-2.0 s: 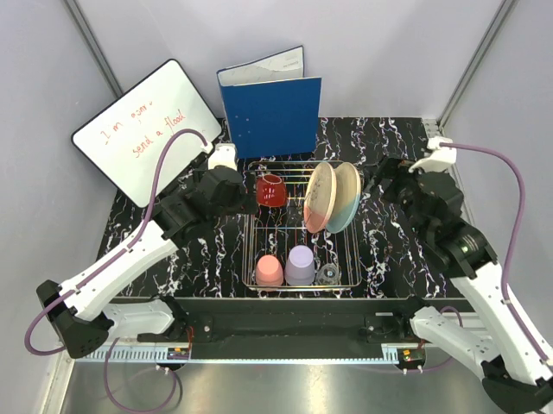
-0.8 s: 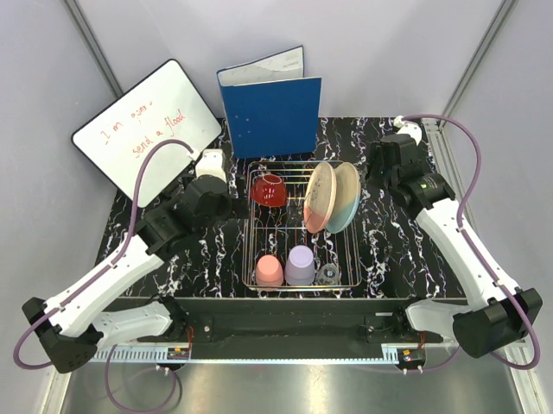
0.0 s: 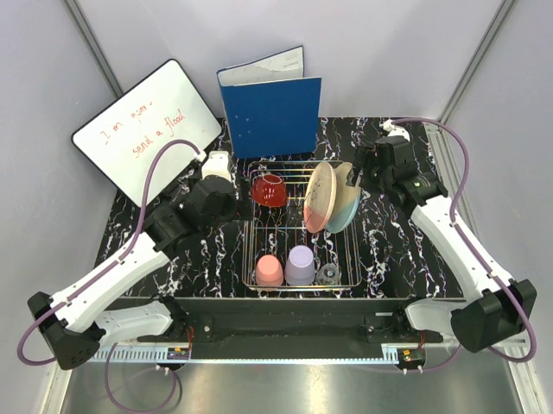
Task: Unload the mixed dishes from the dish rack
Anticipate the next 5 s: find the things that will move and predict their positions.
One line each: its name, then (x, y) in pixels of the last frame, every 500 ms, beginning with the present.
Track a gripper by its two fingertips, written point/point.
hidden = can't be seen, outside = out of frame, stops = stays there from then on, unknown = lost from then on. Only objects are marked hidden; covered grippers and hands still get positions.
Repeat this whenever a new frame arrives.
cream and blue plate: (343, 198) (342, 198) (342, 198) (349, 181) (365, 159) (328, 177) (308, 170) (292, 182) (288, 189) (262, 198) (215, 193)
robot's left gripper: (217, 199)/(250, 200) (218, 200)/(251, 201) (219, 200)/(252, 202) (219, 200)/(252, 202) (209, 192)/(243, 191) (227, 171)/(248, 173) (257, 182)/(260, 186) (263, 178)/(265, 180) (266, 181)/(266, 181) (242, 190)/(244, 190) (192, 195)/(194, 193)
robot's right gripper: (349, 177)/(374, 182) (346, 184)/(363, 188) (350, 189)/(354, 190) (357, 170)/(361, 170) (377, 148)/(381, 150) (350, 168)/(353, 169) (330, 164)/(331, 164) (317, 172)/(317, 172) (308, 177)/(309, 177) (308, 170)/(316, 170) (324, 172)/(337, 172)

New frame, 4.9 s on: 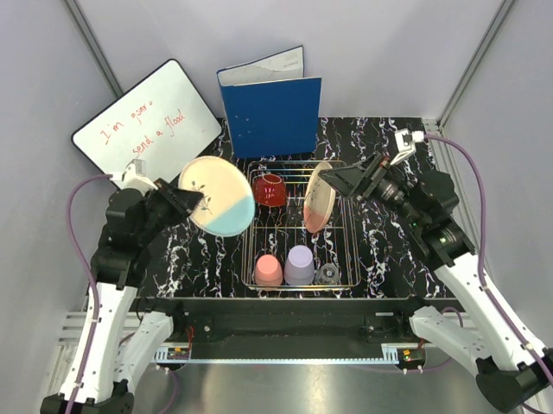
cream and blue plate: (217, 196) (208, 176) (196, 172) (188, 195) (193, 212) (205, 210) (206, 203) (208, 205) (210, 211) stops
robot's left gripper: (198, 194)/(201, 193) (182, 182)/(184, 179) (178, 175)/(179, 173) (169, 200)/(170, 197) (178, 219)/(178, 216) (191, 216)/(192, 213) (191, 205)/(192, 202) (192, 217)/(194, 209) (194, 233)/(199, 218) (192, 240)/(199, 222) (184, 240)/(195, 221)
robot's right gripper: (321, 171)/(334, 171) (329, 182)/(342, 180) (330, 189)/(345, 186) (326, 200)/(340, 198) (321, 200)/(334, 198) (319, 199)/(333, 198) (319, 199)/(332, 199) (319, 201)/(332, 202) (319, 204)/(333, 204) (319, 206)/(333, 207) (322, 205)/(339, 207)

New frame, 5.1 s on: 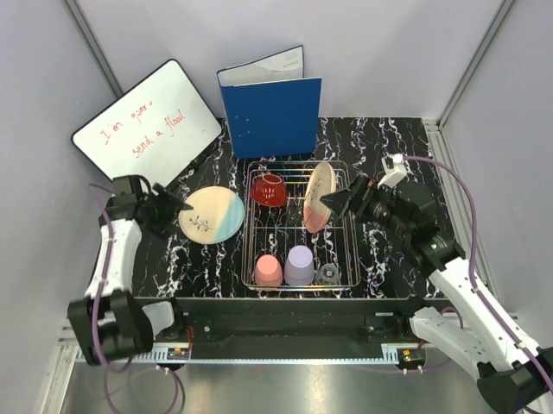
cream and pink plate: (320, 198) (320, 198) (322, 197) (328, 196) (333, 178) (301, 188) (288, 183) (290, 185) (278, 188) (262, 189) (217, 193)
robot's left gripper: (180, 227)/(192, 208) (186, 206)/(203, 196) (194, 205)/(210, 198) (197, 204)/(212, 197) (205, 197)/(220, 188) (235, 188)/(232, 184) (247, 185)/(245, 188) (246, 189)/(249, 190) (267, 196)/(268, 197) (261, 199)/(261, 199) (206, 196)/(209, 194)
robot's right gripper: (323, 198)/(342, 201) (326, 189)/(354, 194) (327, 191)/(332, 191) (334, 188)/(338, 189) (345, 171)/(350, 171) (318, 182)/(321, 183) (308, 178)/(309, 179) (312, 181)/(313, 181) (301, 182)/(302, 183) (299, 183)/(306, 184) (322, 180)/(336, 179)

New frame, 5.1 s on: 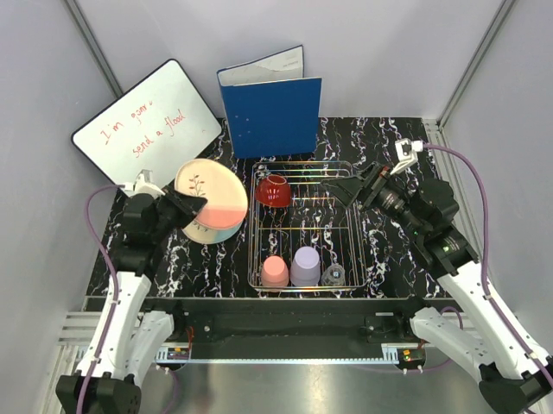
cream and pink plate: (211, 194) (206, 202) (208, 203) (212, 205) (212, 200) (214, 200) (215, 205) (216, 211) stops
robot's left gripper: (202, 200)/(204, 198) (192, 209)/(194, 207) (202, 208)/(203, 206) (205, 211)/(206, 208) (205, 207)/(206, 204) (208, 207)/(211, 203) (206, 227)/(214, 214) (197, 234)/(210, 217) (189, 245)/(205, 229) (192, 200)/(212, 189) (231, 193)/(258, 191)
robot's right gripper: (323, 181)/(338, 180) (324, 188)/(340, 188) (323, 190)/(339, 190) (321, 192)/(337, 192) (320, 194)/(337, 194) (319, 193)/(336, 194) (319, 194)/(336, 194) (318, 197)/(335, 197) (318, 197)/(334, 198) (314, 187)/(337, 190) (311, 187)/(338, 189)

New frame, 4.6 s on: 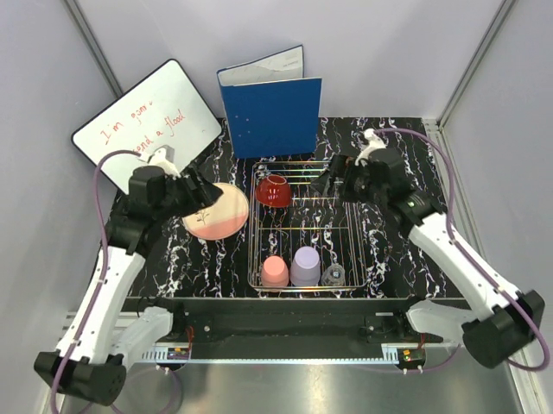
robot's left gripper: (199, 198)/(220, 190) (233, 195)/(261, 193) (247, 191)/(275, 188) (271, 197)/(289, 182) (270, 204)/(279, 185) (266, 197)/(279, 178) (268, 207)/(283, 190) (271, 210)/(285, 192) (273, 201)/(283, 189) stops
robot's right gripper: (313, 184)/(337, 188) (311, 188)/(339, 190) (314, 197)/(343, 196) (317, 193)/(346, 193) (323, 197)/(352, 197) (325, 199)/(354, 199) (327, 202)/(356, 202) (328, 204)/(356, 204) (327, 208)/(355, 207) stops

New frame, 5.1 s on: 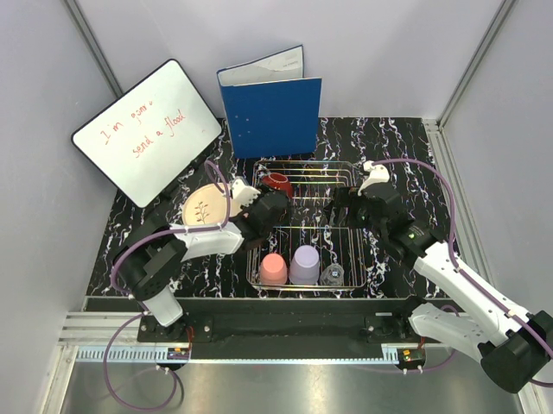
red bowl with white inside: (276, 189) (277, 189) (278, 189) (278, 185) (278, 184) (280, 183) (281, 183) (281, 182) (280, 180) (277, 179) (267, 175)
wire dish rack: (306, 226) (302, 230) (299, 234) (296, 233) (296, 233) (296, 232) (296, 232) (296, 231) (294, 230) (291, 229) (285, 229)
pink cup: (273, 270) (267, 273) (261, 275) (257, 272) (257, 271) (257, 271) (257, 270) (257, 268) (256, 265) (253, 264) (249, 268)
lavender cup: (304, 265) (298, 272) (292, 278) (289, 274) (289, 274) (289, 272) (289, 272) (288, 270) (286, 268) (283, 266) (280, 269)
small clear glass: (332, 275) (324, 284) (316, 292) (314, 289) (314, 288) (314, 287) (314, 286) (313, 285) (311, 282) (309, 281) (305, 283)
robot's left gripper: (274, 202)/(283, 191) (273, 205)/(285, 193) (273, 204)/(291, 188) (280, 192)/(298, 172) (274, 197)/(290, 179) (279, 182)/(285, 174) (279, 185)/(289, 172) (279, 170)/(289, 158) (278, 174)/(286, 166) (286, 169)/(286, 169) (276, 169)/(277, 168)

